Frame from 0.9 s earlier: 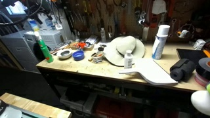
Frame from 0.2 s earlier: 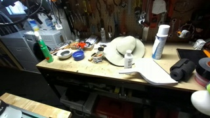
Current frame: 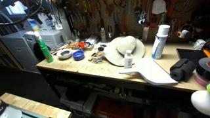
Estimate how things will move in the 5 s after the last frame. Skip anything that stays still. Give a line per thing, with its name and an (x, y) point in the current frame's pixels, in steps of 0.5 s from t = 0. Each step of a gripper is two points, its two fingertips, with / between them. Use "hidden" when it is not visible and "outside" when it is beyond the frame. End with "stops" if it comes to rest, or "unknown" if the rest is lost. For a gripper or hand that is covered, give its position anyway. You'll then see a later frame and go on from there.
orange plastic funnel: (81, 45) (81, 45) (81, 45) (81, 45) (81, 45) (81, 45) (82, 45) (82, 45) (80, 43) (78, 44) (79, 49)
gripper: (52, 20)/(43, 24) (56, 21)/(47, 25) (69, 36)/(63, 37) (69, 36)/(65, 36) (74, 40)/(72, 38) (76, 42)/(73, 41) (78, 44)/(75, 43) (79, 46)/(77, 46) (78, 44)/(76, 44) (73, 44)/(71, 45) (75, 51)/(73, 50)

